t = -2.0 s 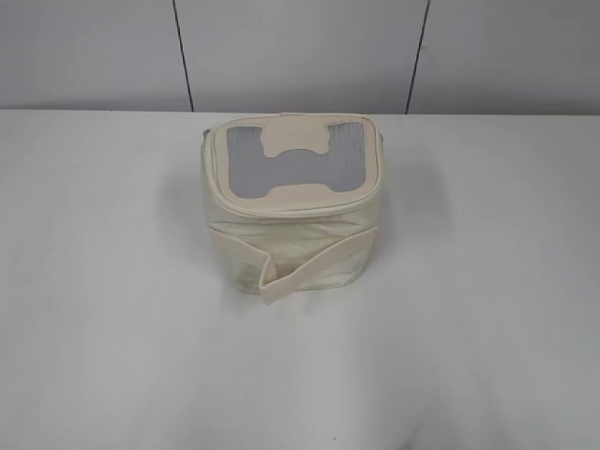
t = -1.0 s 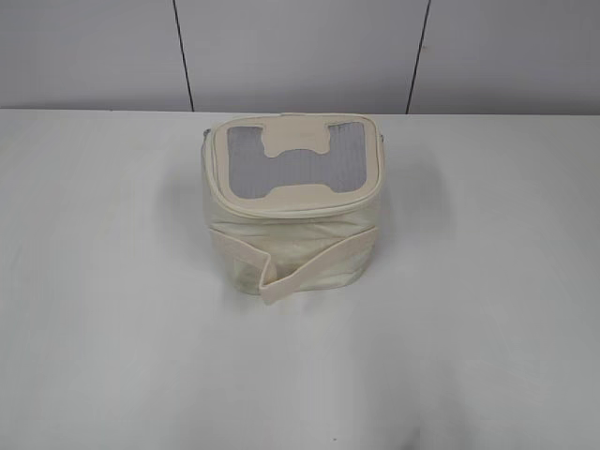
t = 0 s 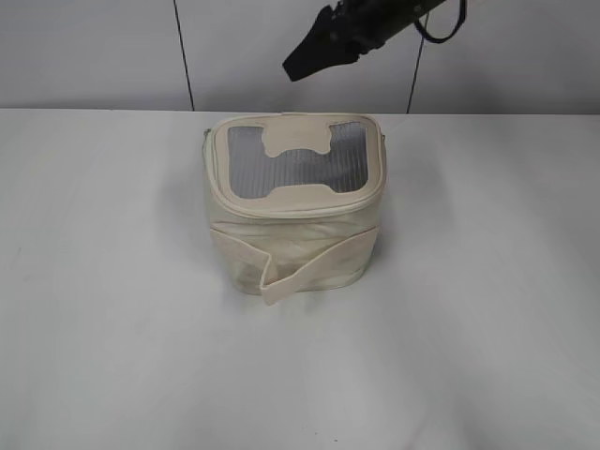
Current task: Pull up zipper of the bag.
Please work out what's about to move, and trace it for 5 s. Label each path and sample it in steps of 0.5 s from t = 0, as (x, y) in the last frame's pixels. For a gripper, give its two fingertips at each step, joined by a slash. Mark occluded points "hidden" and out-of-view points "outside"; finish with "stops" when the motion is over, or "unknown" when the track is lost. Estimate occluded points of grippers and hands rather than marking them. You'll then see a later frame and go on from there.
cream fabric bag: (292, 202) (293, 203) (292, 203) (292, 203) (292, 203) (292, 203) (292, 204) (292, 204) (289, 208) (286, 211) (286, 213)
metal ring zipper pull: (205, 135) (204, 136) (198, 140) (198, 140) (198, 140) (196, 140) (195, 140) (194, 142) (188, 169) (183, 196) (205, 219)
robot's left gripper: outside outside outside (101, 101)/(115, 127) (168, 123)/(175, 153) (182, 129)/(188, 161) (202, 134)/(206, 162) (200, 158)/(200, 158) (174, 165)/(174, 165) (173, 224)/(173, 224) (226, 296)/(226, 296)
robot's right gripper: (282, 75)/(293, 69) (239, 137)/(250, 131) (244, 138)/(246, 137) (244, 138)/(246, 137) (244, 139)/(246, 138) (242, 139)/(244, 138) (242, 139)/(244, 138) (241, 139)/(243, 139) (237, 142)/(239, 142) stops

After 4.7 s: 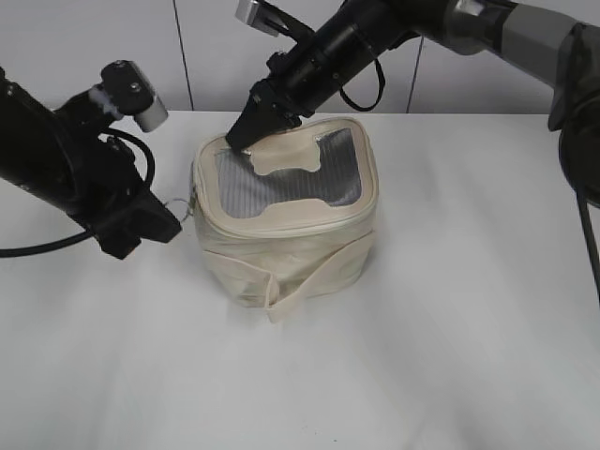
metal ring zipper pull: (180, 208) (224, 228) (269, 248) (293, 258) (291, 255) (291, 254) (290, 255) (291, 251) (292, 248) (291, 247) (288, 245)
robot's left gripper: (175, 238)/(175, 238) (276, 280)/(276, 280) (303, 282)/(303, 282) (277, 316)/(293, 347) (144, 123)/(167, 134) (269, 71)/(285, 77) (316, 116)/(329, 128) (321, 138)/(323, 140) (320, 133)/(322, 135) stops
robot's right gripper: (232, 144)/(234, 144) (236, 144)/(239, 144) (237, 144)/(240, 144) (251, 131)/(270, 134) (360, 73)/(375, 81) (418, 149)/(433, 155) (411, 163)/(424, 165) (399, 166)/(412, 164) (395, 180)/(408, 175) (365, 183)/(377, 174) (348, 183)/(362, 173)

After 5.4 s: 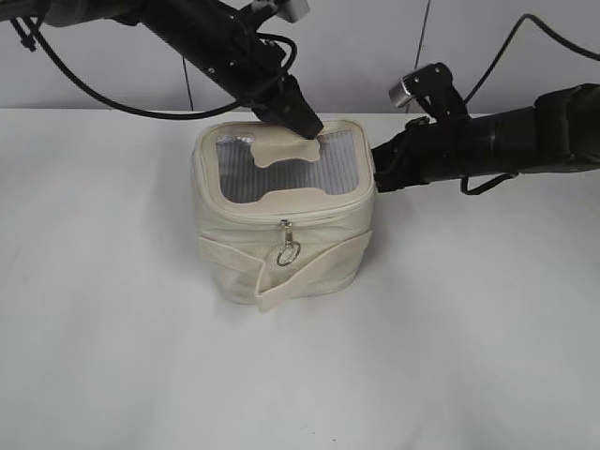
cream fabric bag: (283, 211) (286, 209) (287, 208) (286, 203) (287, 200) (292, 200) (285, 197) (288, 194) stops
metal ring zipper pull: (288, 247) (289, 246) (288, 243) (272, 235) (270, 231) (283, 237) (259, 228) (264, 232) (272, 231) stops
metal ring zipper pull: hidden hidden (378, 224) (303, 239) (282, 232) (293, 236) hidden (294, 239) stops
robot's left gripper: (317, 133)/(319, 134) (321, 132)/(322, 134) (323, 131)/(325, 132) (339, 134)/(342, 135) (337, 131)/(340, 132) (337, 127)/(340, 127) (335, 126)/(337, 126) (325, 106)/(344, 107) (282, 41)/(300, 42) (126, 11)/(147, 14) outside
robot's right gripper: (350, 167)/(350, 166) (387, 197)/(387, 197) (381, 248)/(381, 247) (277, 256)/(277, 255) (269, 260)/(269, 260) (294, 272)/(295, 272) (236, 234)/(237, 233) (287, 271)/(311, 255) (398, 252)/(424, 242) (510, 298)/(540, 283) outside

